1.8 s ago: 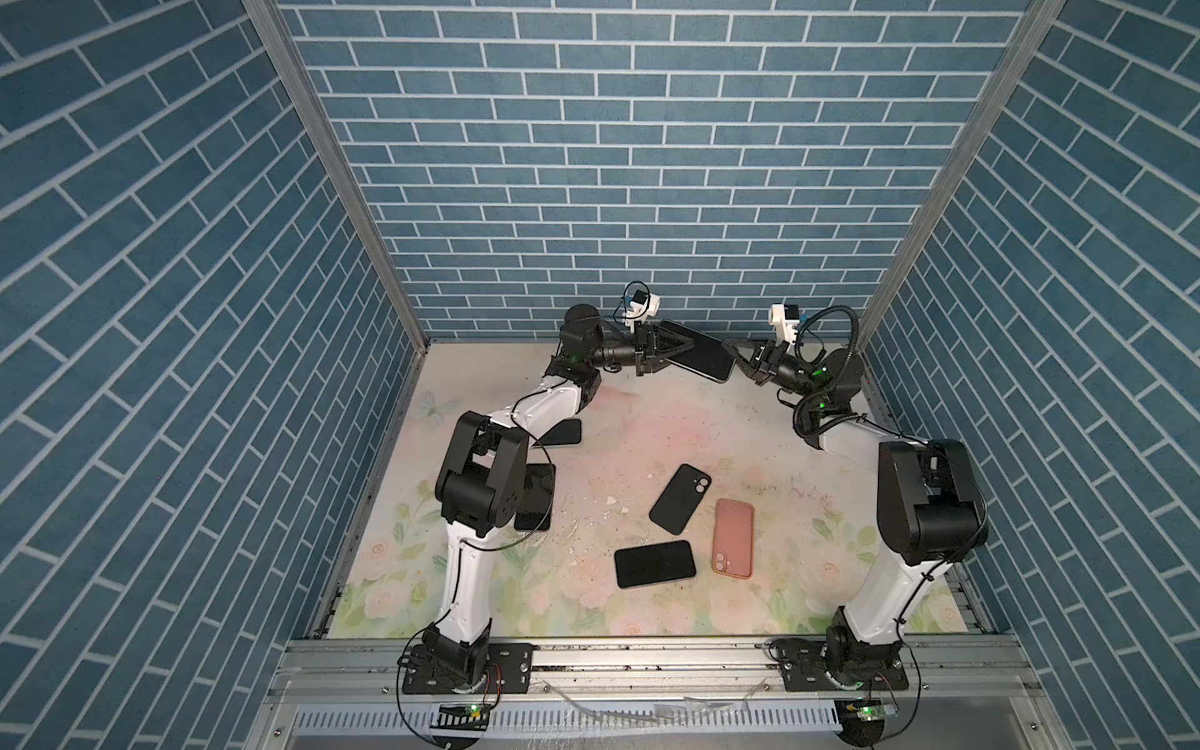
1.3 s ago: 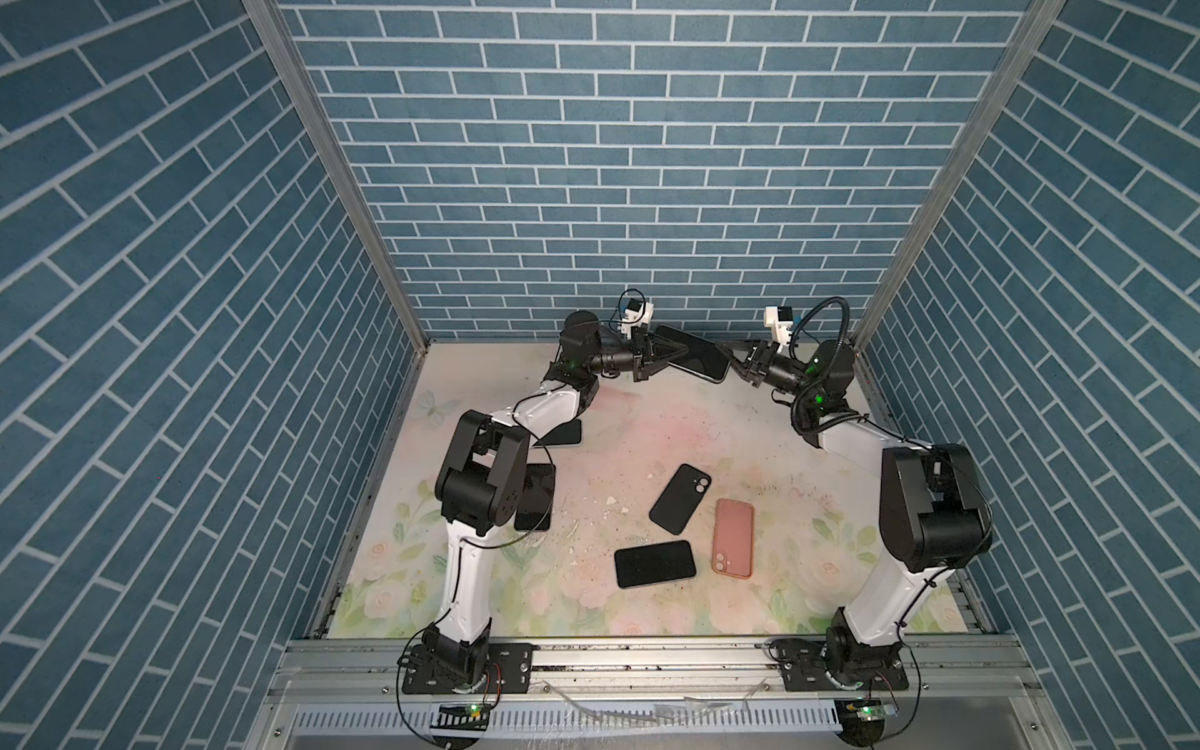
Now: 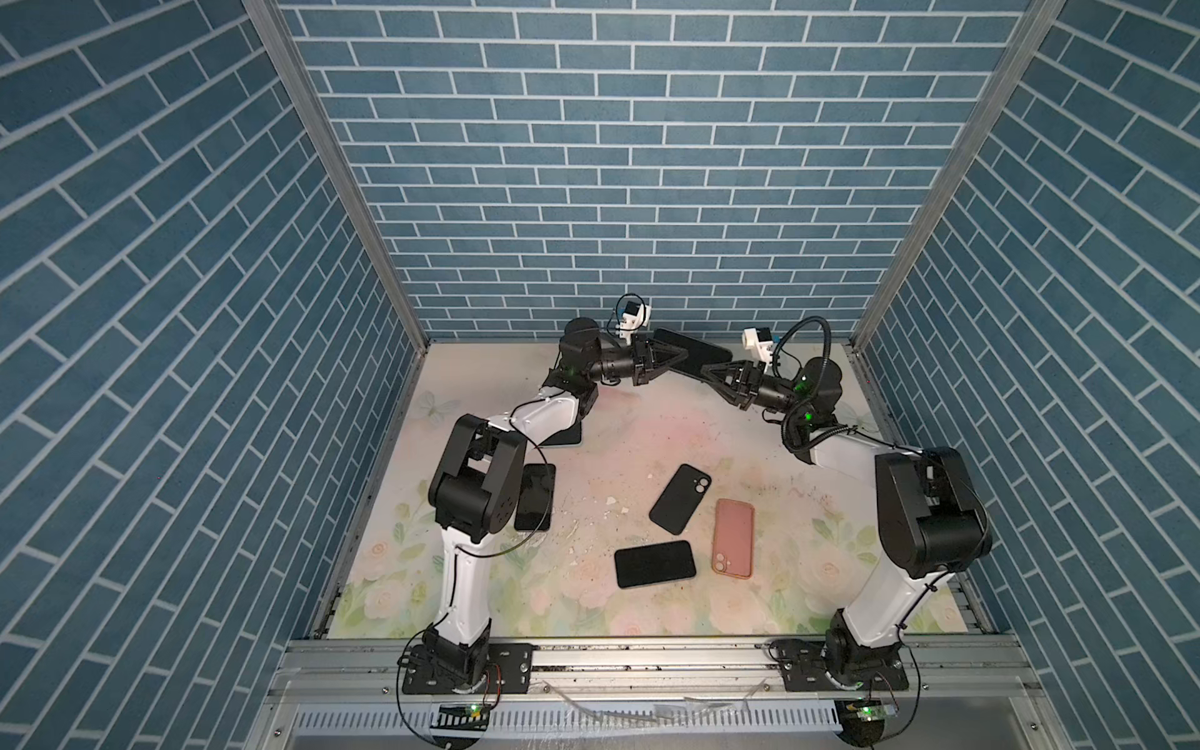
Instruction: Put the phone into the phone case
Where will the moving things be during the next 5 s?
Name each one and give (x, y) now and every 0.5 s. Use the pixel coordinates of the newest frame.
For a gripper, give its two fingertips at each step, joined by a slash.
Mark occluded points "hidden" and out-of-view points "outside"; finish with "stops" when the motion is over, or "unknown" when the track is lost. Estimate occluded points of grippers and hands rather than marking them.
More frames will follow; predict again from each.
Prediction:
black phone in dark case: (692, 354) (685, 359) (678, 374) (662, 402) (639, 418) (634, 424) (631, 429) stops
robot's left gripper: (685, 354)/(686, 352) (681, 358)/(682, 356) (631, 363)/(646, 352) (523, 387)/(559, 368) (516, 403)/(553, 390) (518, 398)/(555, 388) (516, 403)/(554, 391) (482, 418)/(525, 399) (505, 445)/(545, 430) (565, 533)/(608, 530) (585, 572)/(623, 558)
robot's right gripper: (703, 367)/(702, 372) (707, 357)/(707, 359) (702, 365)/(702, 366) (673, 395)/(674, 396) (653, 411)/(654, 413) (645, 416)/(646, 417) (643, 422)/(646, 426) (647, 409)/(674, 418) (735, 377)/(763, 389) (736, 424)/(759, 437) (689, 518)/(718, 524)

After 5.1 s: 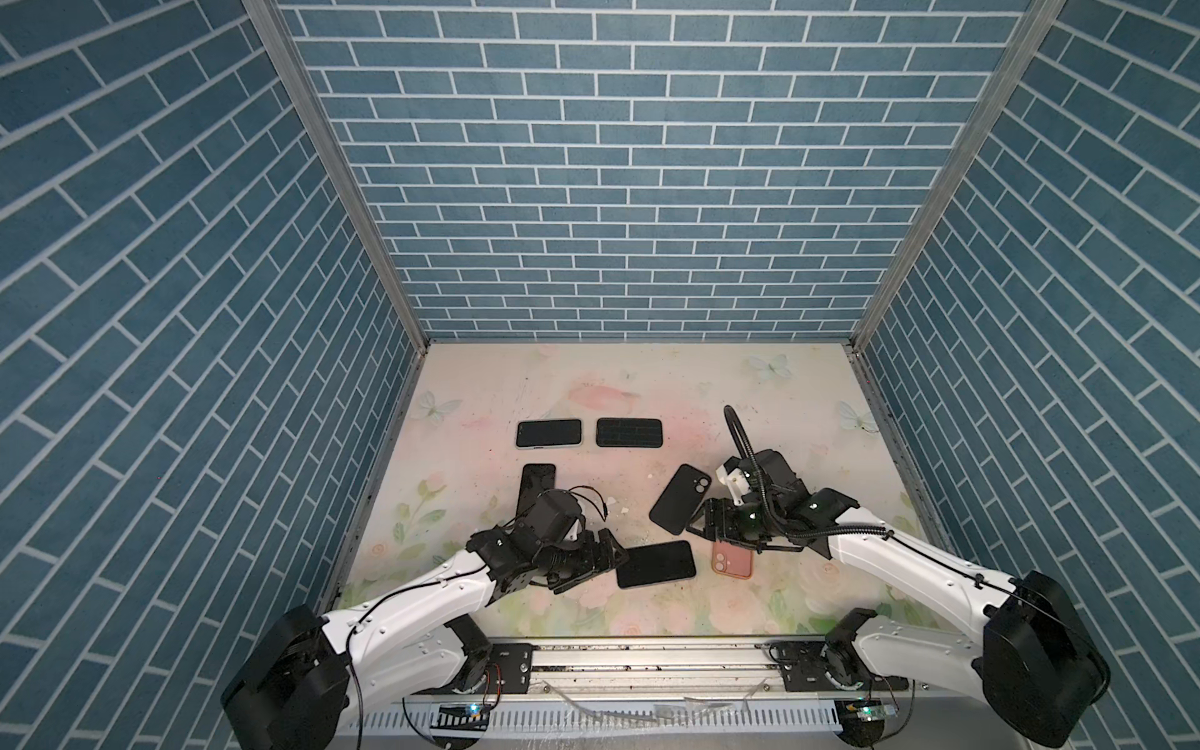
black phone: (654, 564) (654, 564) (654, 564) (648, 564) (644, 557) (643, 546) (644, 524) (650, 464) (645, 435) (648, 434) (655, 437)
robot's left gripper: (591, 574)/(627, 558) (604, 577)/(638, 556) (593, 594)/(627, 571) (605, 585)/(636, 561) (608, 581)/(639, 558) (608, 581)/(639, 558) (597, 526)/(627, 507) (610, 461)/(622, 448) (625, 445)/(628, 440) (633, 440)/(633, 439) (638, 444)/(639, 442)
robot's right gripper: (687, 527)/(716, 535) (672, 533)/(701, 541) (675, 551)/(704, 559) (664, 559)/(689, 567) (659, 557)/(675, 562) (657, 553)/(661, 554) (669, 507)/(671, 508) (680, 461)/(680, 463) (674, 440)/(674, 441) (674, 434)/(673, 439) (675, 416)/(673, 420)

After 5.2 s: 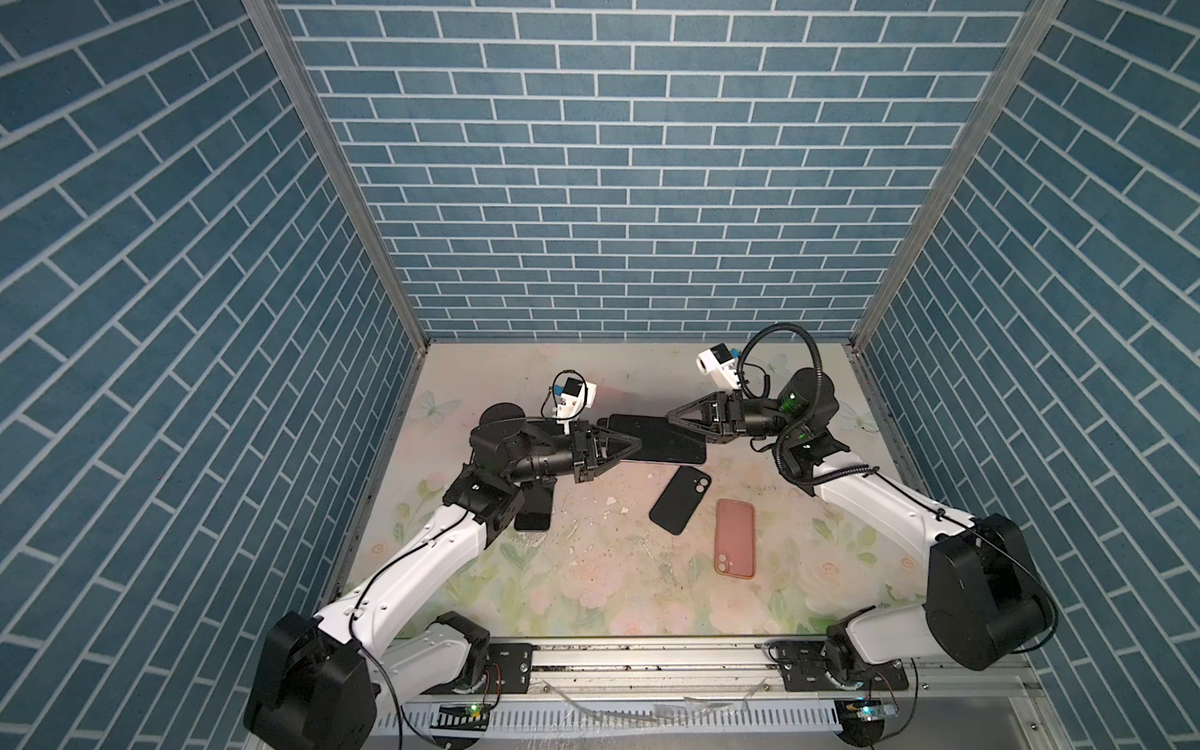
black phone: (658, 439) (669, 439) (680, 442) (731, 462) (755, 481) (767, 494) (771, 497) (772, 497) (739, 499) (725, 499) (695, 501)
black phone case: (681, 499) (681, 499) (681, 499) (681, 499) (681, 499) (681, 499) (675, 497) (647, 487) (639, 508) stops
robot's left gripper: (640, 445)/(641, 443) (643, 442)/(644, 440) (607, 463)/(624, 449) (603, 539)/(626, 523) (655, 532)/(669, 517) (657, 529)/(665, 516) (648, 519)/(649, 517) (606, 498)/(607, 497) (600, 498)/(601, 498) (601, 498)/(603, 499) (573, 456)/(610, 455)
robot's right gripper: (669, 416)/(666, 420) (665, 420)/(665, 421) (677, 422)/(677, 422) (734, 448)/(736, 448) (762, 475)/(764, 475) (771, 475)/(773, 476) (774, 477)/(776, 477) (778, 479)/(781, 480) (742, 480)/(744, 481) (728, 482)/(730, 483) (713, 472)/(715, 472)

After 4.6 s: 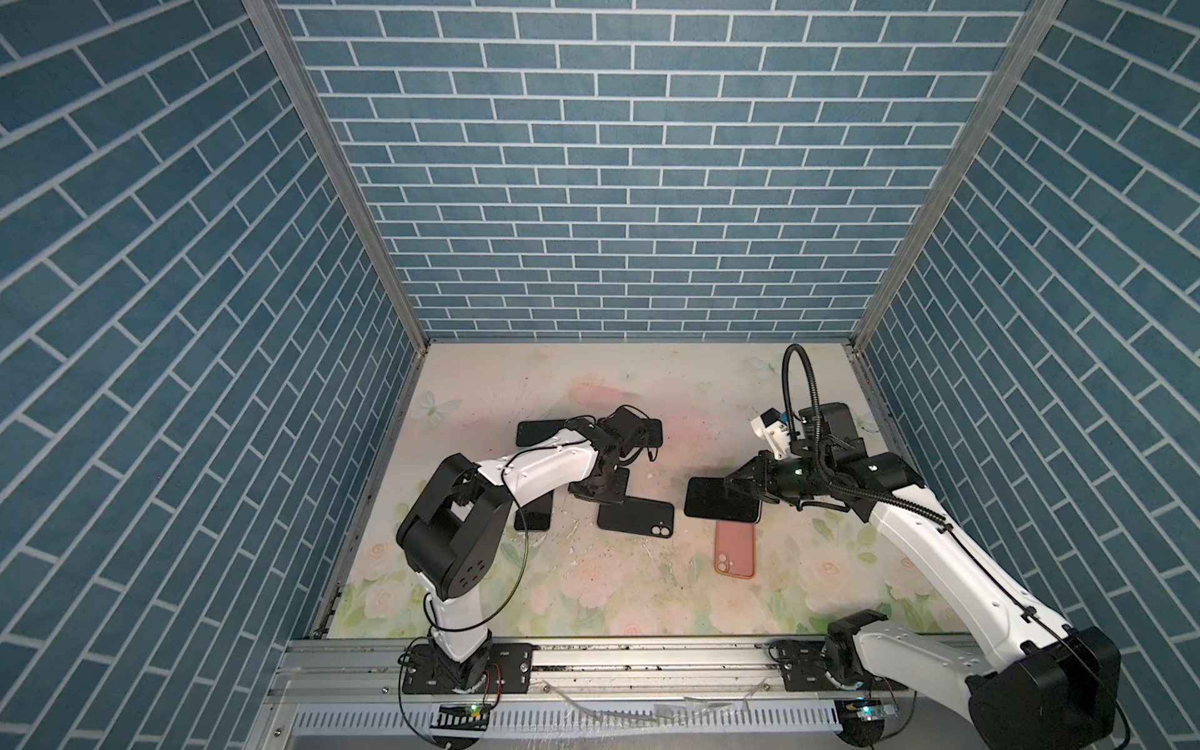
black phone: (722, 499) (688, 501) (654, 504) (639, 506) (631, 509) (633, 510) (638, 510) stops
robot's left gripper: (597, 495)/(605, 497) (566, 455)/(604, 450) (572, 496)/(604, 482) (580, 510)/(608, 492) (588, 517)/(615, 500) (591, 520)/(616, 501) (591, 521)/(617, 502) (591, 521)/(616, 502) (594, 514)/(621, 497) stops
robot's right gripper: (726, 482)/(727, 483) (702, 474)/(704, 474) (650, 487)/(651, 487) (642, 491)/(643, 492) (635, 497)/(636, 498) (634, 500)/(639, 503) (631, 498)/(651, 504) (647, 482)/(686, 484) (699, 450)/(739, 449) (675, 516)/(698, 513) (663, 524)/(683, 522)

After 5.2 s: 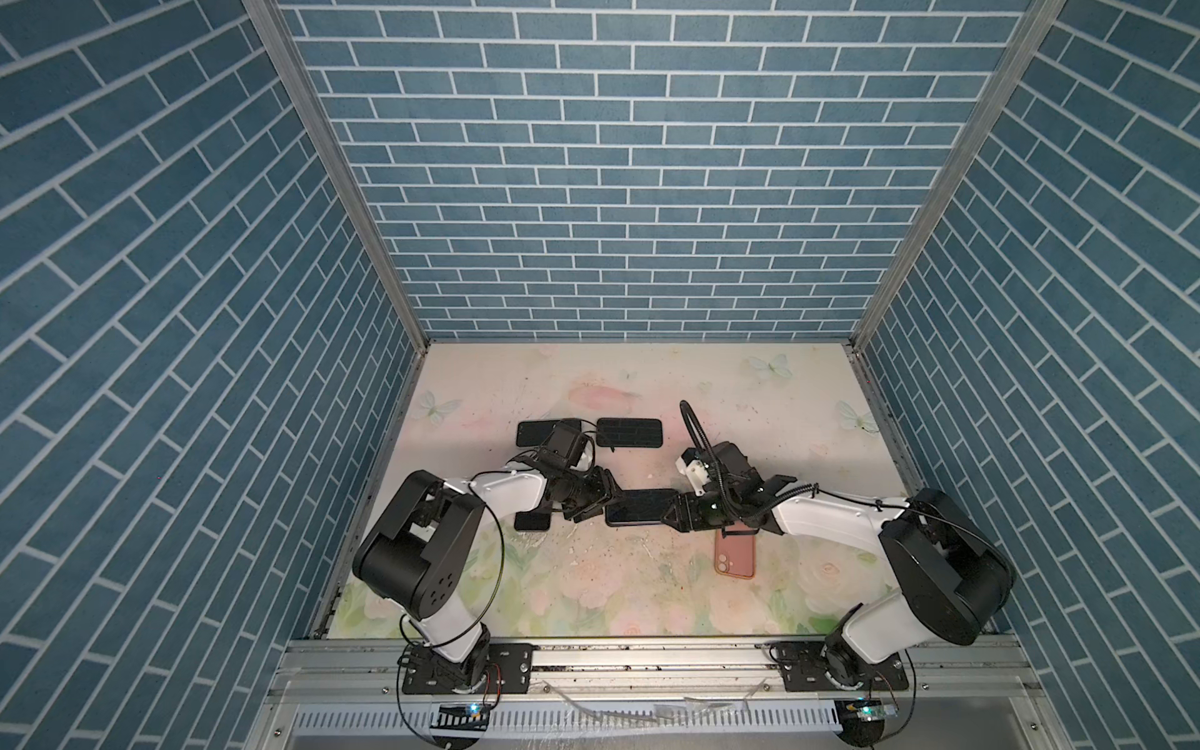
robot's right gripper: (662, 519)/(681, 517) (662, 510)/(679, 509) (665, 505)/(683, 504) (662, 508)/(681, 508) (661, 506)/(677, 506) (655, 499)/(660, 499) (656, 502)/(662, 502) (657, 512)/(673, 510) (663, 493)/(691, 488) (656, 476)/(680, 468) (624, 475)/(640, 467)

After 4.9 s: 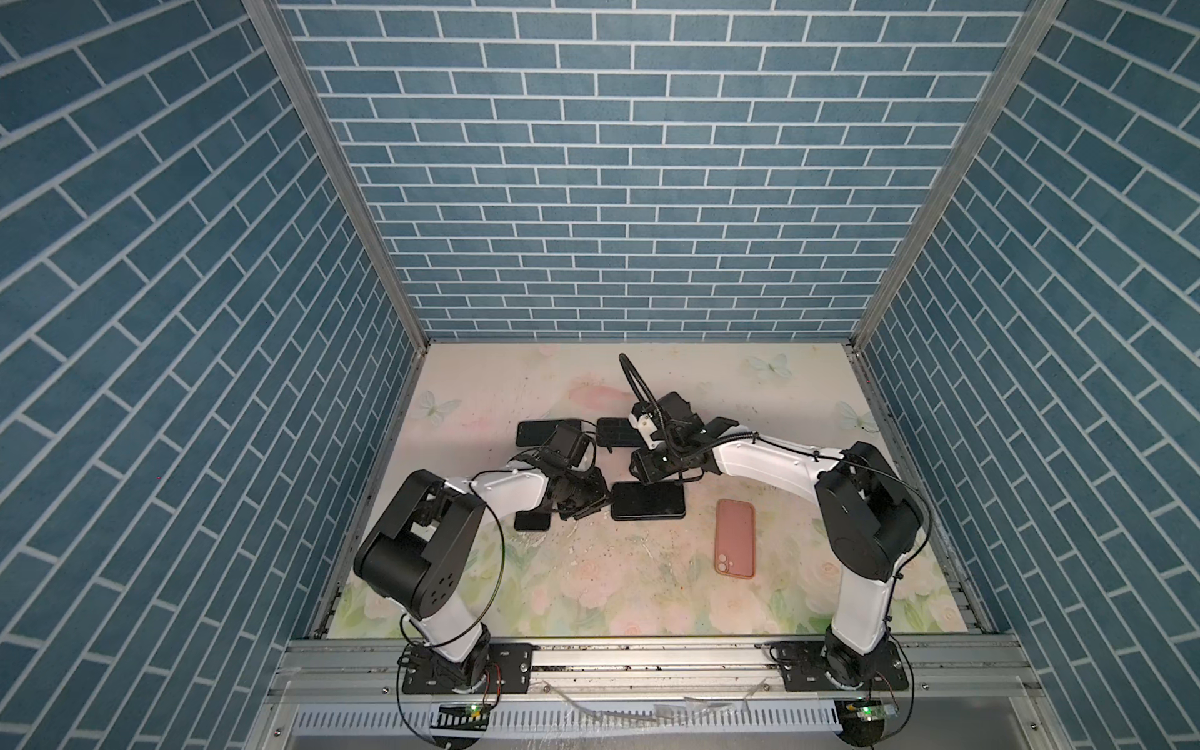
robot's left gripper: (600, 507)/(613, 500) (577, 504)/(592, 496) (575, 508)/(593, 499) (583, 508)/(609, 495) (596, 509)/(622, 497) (606, 503)/(629, 491) (605, 503)/(628, 491) (600, 507)/(625, 495) (605, 505)/(628, 492) stops
robot's right gripper: (631, 472)/(649, 463) (618, 491)/(628, 484) (616, 491)/(629, 482) (641, 451)/(663, 441) (671, 500)/(691, 494) (666, 502)/(676, 500) (664, 501)/(679, 499) (662, 500)/(683, 500) (649, 498)/(664, 500) (654, 479)/(662, 482) (662, 484)/(665, 485)

